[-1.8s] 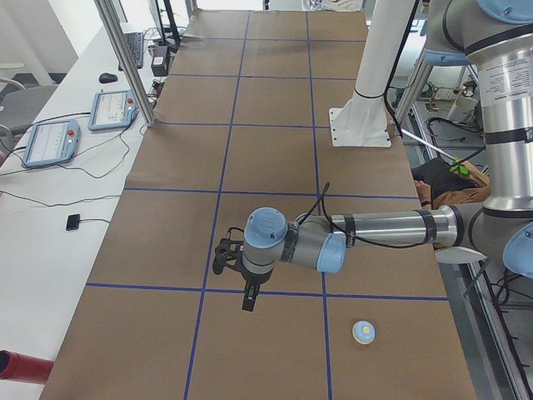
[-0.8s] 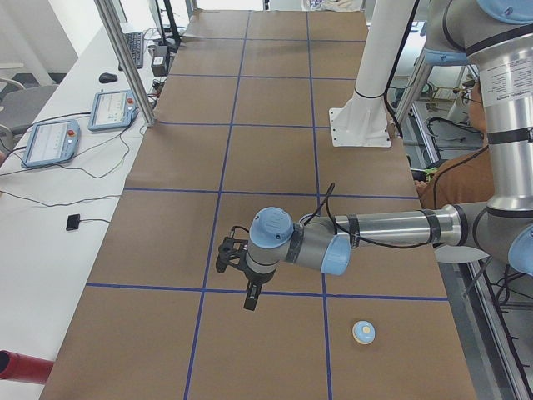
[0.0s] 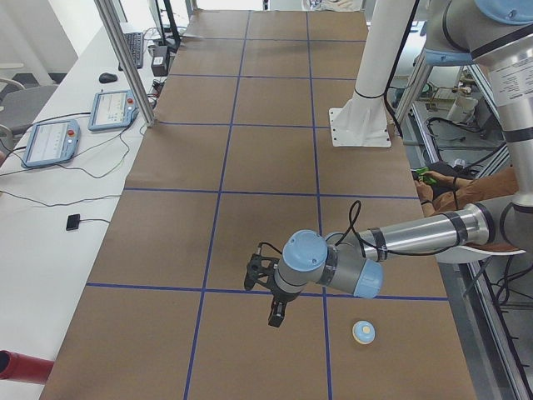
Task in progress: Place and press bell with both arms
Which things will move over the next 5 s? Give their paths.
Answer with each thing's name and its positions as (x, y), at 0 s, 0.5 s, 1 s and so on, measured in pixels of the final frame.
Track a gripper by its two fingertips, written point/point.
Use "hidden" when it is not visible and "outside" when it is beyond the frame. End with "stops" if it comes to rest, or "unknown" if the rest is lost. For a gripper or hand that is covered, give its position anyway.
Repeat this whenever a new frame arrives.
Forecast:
small blue bell: (364, 332) (364, 332) (364, 332) (364, 332) (364, 332) (364, 332) (364, 332) (364, 332) (353, 309) (342, 286) (297, 232)
robot's left gripper: (272, 319)/(279, 289) (297, 341)/(300, 310) (326, 346)/(325, 315) (345, 343)/(342, 313) (352, 342)/(349, 312) (358, 345)/(355, 316) (360, 346)/(359, 317) (361, 344)/(361, 317) (367, 342)/(367, 321) (347, 302)/(349, 283) (294, 241)/(297, 225)

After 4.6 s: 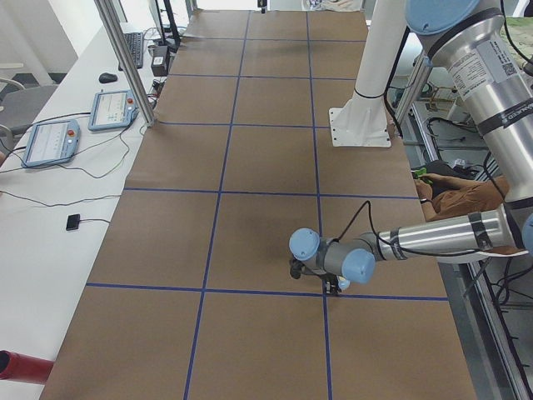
small blue bell: (340, 281) (287, 219) (269, 165) (260, 127) stops
robot's left gripper: (338, 290)/(340, 272) (284, 228)/(287, 212) (263, 166)/(266, 153) (256, 129)/(259, 119) (261, 128)/(263, 119) (263, 128)/(265, 120) (263, 129)/(265, 120) (262, 130)/(264, 121) (256, 125)/(259, 114) (245, 125)/(247, 112) (241, 157)/(245, 142)
robot's right gripper: (264, 14)/(260, 9) (264, 15)/(260, 9) (265, 16)/(261, 11) (266, 17)/(262, 11) (266, 17)/(262, 12) (266, 17)/(262, 12) (265, 17)/(262, 12) (263, 19)/(259, 14) (253, 24)/(251, 19) (244, 49)/(245, 43) (255, 84)/(256, 79)

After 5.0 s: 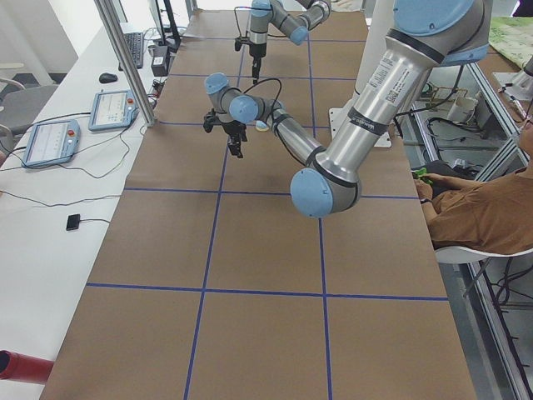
robot's left gripper: (241, 158)/(245, 143) (241, 174)/(247, 158) (244, 176)/(249, 159) (244, 176)/(249, 159) (244, 175)/(249, 158) (244, 174)/(249, 157) (241, 178)/(248, 161) (231, 206)/(241, 188) (222, 248)/(235, 225) (219, 265)/(234, 240) (226, 272)/(239, 246)
robot's right gripper: (255, 84)/(256, 79) (261, 108)/(261, 108) (260, 113)/(260, 113) (260, 117)/(260, 117) (262, 120)/(262, 120) (257, 107)/(257, 107) (253, 68)/(253, 68) (252, 32)/(252, 32) (256, 13)/(256, 11) (258, 7)/(258, 1) (259, 11)/(258, 4)

